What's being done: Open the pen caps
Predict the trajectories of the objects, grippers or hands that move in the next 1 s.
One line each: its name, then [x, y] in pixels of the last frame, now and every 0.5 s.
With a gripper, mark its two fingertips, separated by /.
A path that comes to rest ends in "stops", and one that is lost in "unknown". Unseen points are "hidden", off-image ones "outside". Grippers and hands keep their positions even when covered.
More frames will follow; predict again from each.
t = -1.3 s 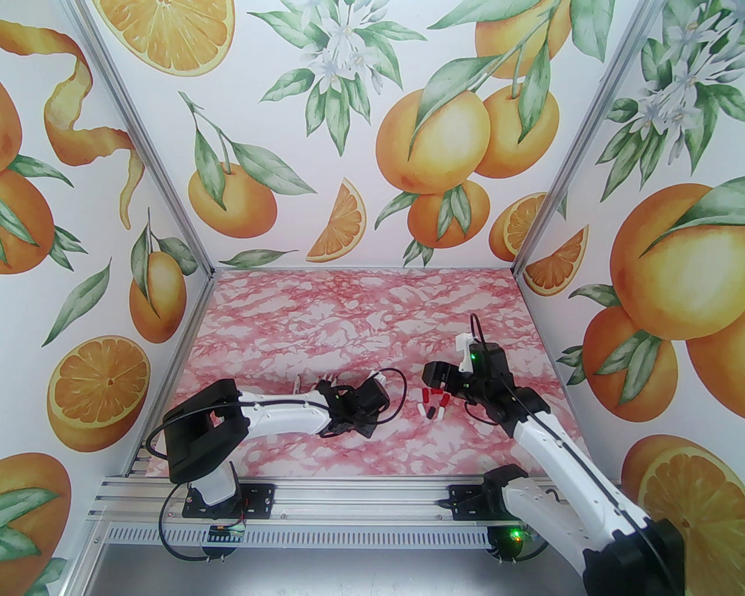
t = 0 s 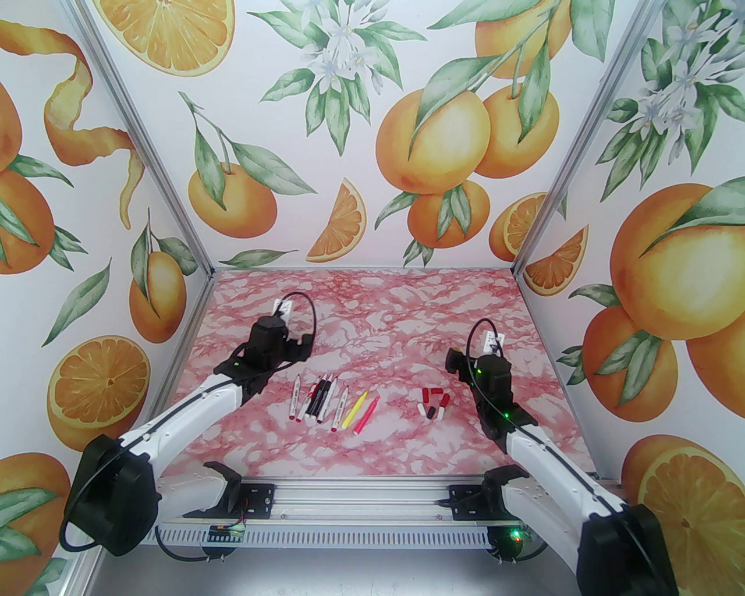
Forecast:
left gripper: [277, 300]/[291, 303] [245, 312]/[260, 313] [248, 320]/[262, 321]
right gripper: [489, 332]/[504, 335] [481, 328]/[496, 330] [478, 322]/[493, 324]

